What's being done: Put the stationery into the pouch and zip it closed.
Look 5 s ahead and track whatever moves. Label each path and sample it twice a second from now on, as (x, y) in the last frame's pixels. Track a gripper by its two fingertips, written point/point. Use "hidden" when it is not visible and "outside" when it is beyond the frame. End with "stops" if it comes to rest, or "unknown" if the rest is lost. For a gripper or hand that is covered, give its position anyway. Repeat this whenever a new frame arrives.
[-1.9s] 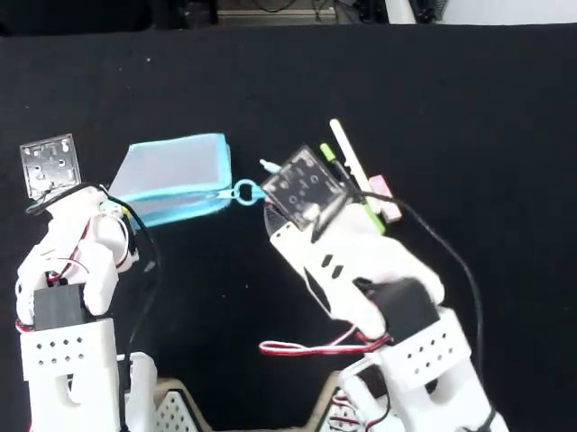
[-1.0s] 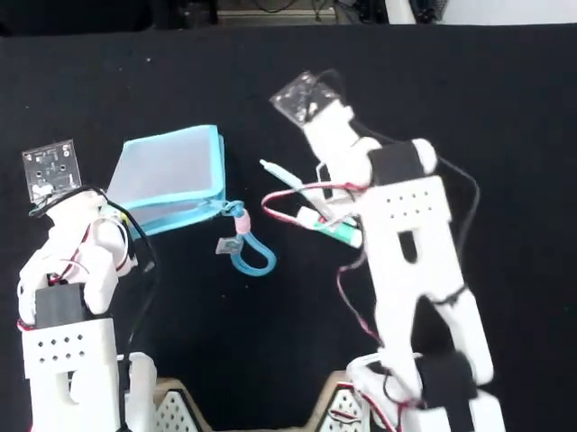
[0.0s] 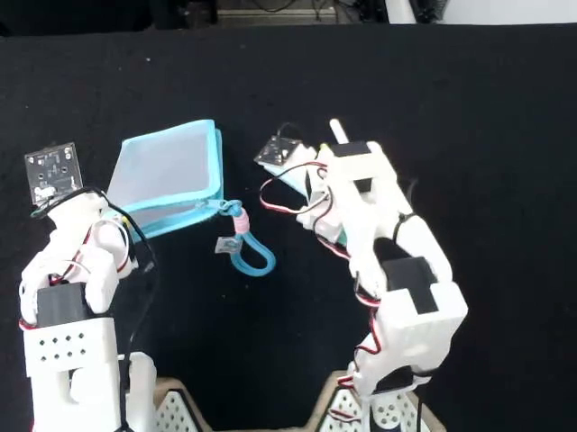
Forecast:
blue mesh zipper pouch: (168, 177) (168, 177) (168, 177) (168, 177) (168, 177) (168, 177) (168, 177) (167, 178) (167, 178) (165, 183) (171, 192)
green and white glue stick: (332, 229) (346, 260) (365, 294) (360, 293) (361, 294) (354, 270) (296, 227) (219, 201) (184, 204) (181, 211) (183, 219)
right gripper: (323, 236)/(343, 224) (334, 261)/(352, 249) (350, 287)/(368, 276) (345, 285)/(363, 274) (345, 284)/(363, 274) (335, 259)/(354, 247) (272, 220)/(293, 202) (193, 193)/(213, 170) (158, 198)/(176, 173) (161, 213)/(179, 189) (166, 223)/(183, 200)

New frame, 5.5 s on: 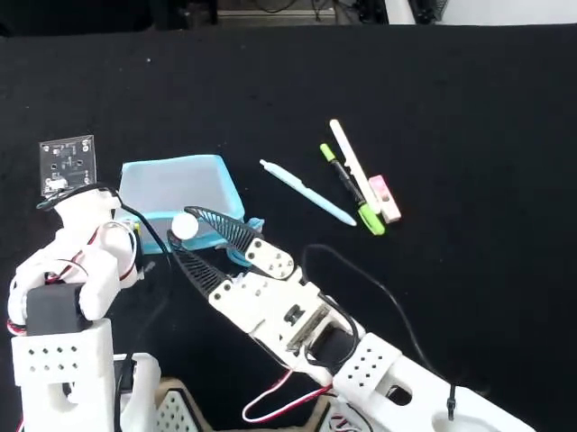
blue mesh zipper pouch: (178, 203) (177, 201) (177, 199) (177, 199) (175, 199) (169, 199) stops
green and white glue stick: (185, 227) (200, 239) (226, 293) (255, 361) (261, 374) (261, 374) hidden hidden (276, 377) (289, 369) (307, 351)
left gripper: (124, 223)/(130, 221) (124, 223)/(130, 221) (124, 223)/(130, 221) (124, 223)/(130, 221) (121, 222)/(127, 220) (113, 220)/(119, 218) (110, 220)/(115, 218) stops
right gripper: (169, 231)/(186, 209) (171, 236)/(198, 198) (212, 225)/(252, 184) (267, 207)/(321, 170) (276, 269)/(326, 242) (241, 352)/(272, 324) (251, 379)/(274, 354) (258, 382)/(275, 362) (264, 375)/(280, 362) (274, 363)/(291, 352) (292, 341)/(309, 331)

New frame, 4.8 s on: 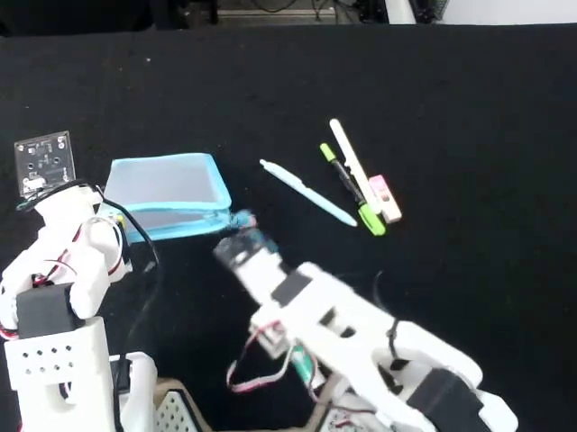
green and white glue stick: (300, 358) (321, 335) (343, 313) (359, 294) (358, 292) (350, 273) (286, 227) (217, 221) (195, 237) (193, 229) (190, 210)
right gripper: (285, 349)/(302, 338) (306, 326)/(323, 316) (327, 303)/(345, 293) (343, 284)/(362, 274) (343, 282)/(362, 273) (331, 260)/(351, 249) (258, 216)/(281, 194) (195, 218)/(215, 191) (178, 241)/(196, 216) (179, 232)/(198, 208) (172, 209)/(191, 187)

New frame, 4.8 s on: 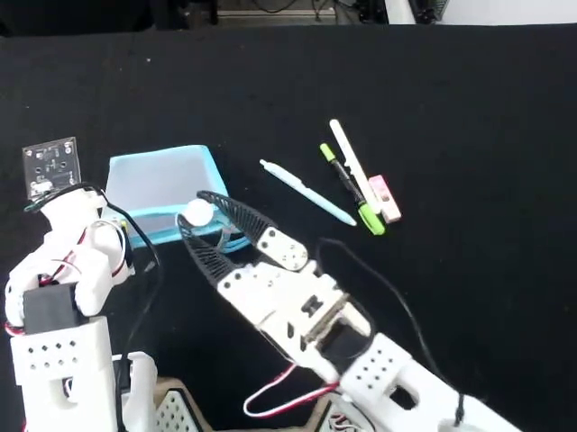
blue mesh zipper pouch: (165, 194) (161, 195) (170, 194) (176, 194) (177, 196) (180, 199) (184, 202) (185, 204) (187, 206) (187, 209) (185, 212)
green and white glue stick: (195, 215) (183, 203) (180, 224) (178, 236) (180, 232) (187, 224) (189, 222) (185, 231) (181, 240) (175, 249) (167, 257)
left gripper: (112, 221)/(117, 220) (112, 220)/(117, 219) (122, 223)/(127, 222) (128, 226)/(134, 225) (129, 229)/(135, 227) (133, 231)/(138, 229) (137, 232)/(143, 231) stops
right gripper: (179, 215)/(197, 193) (163, 201)/(180, 178) (160, 220)/(176, 197) (157, 231)/(173, 208) (160, 227)/(177, 203) (168, 217)/(186, 195) (170, 216)/(187, 195) (167, 228)/(183, 207) (164, 241)/(179, 219) (160, 256)/(172, 231) (155, 271)/(164, 243)

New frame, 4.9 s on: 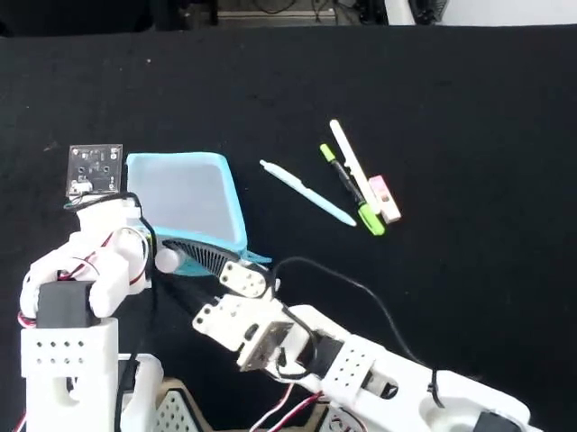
green and white glue stick: (168, 257) (165, 254) (165, 249) (177, 235) (195, 202) (208, 171) stops
right gripper: (155, 271)/(163, 242) (157, 272)/(166, 246) (158, 272)/(169, 247) (164, 271)/(176, 242) (197, 259)/(212, 230) (271, 229)/(292, 209) (358, 206)/(385, 199) (369, 199)/(397, 195) (372, 201)/(402, 196) stops

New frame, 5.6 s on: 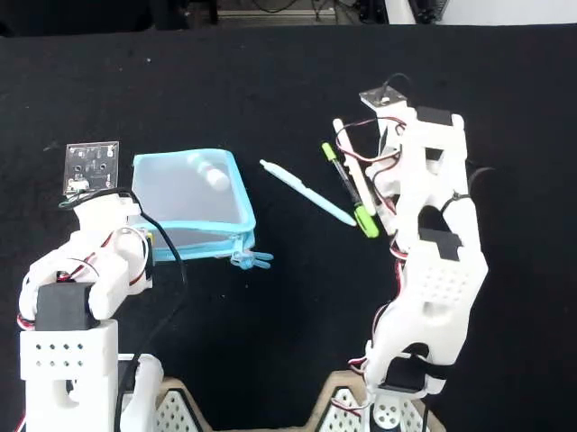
pink and white eraser: (388, 212) hidden hidden hidden hidden hidden hidden hidden (227, 231) (187, 239) (201, 225)
right gripper: (379, 208)/(398, 203) (416, 227)/(434, 226) (452, 246)/(470, 248) (458, 254)/(475, 258) (456, 260)/(473, 264) (453, 266)/(471, 270) (369, 249)/(386, 245) (284, 233)/(301, 221) (206, 224)/(223, 205) (171, 240)/(186, 218) (187, 227)/(203, 208)

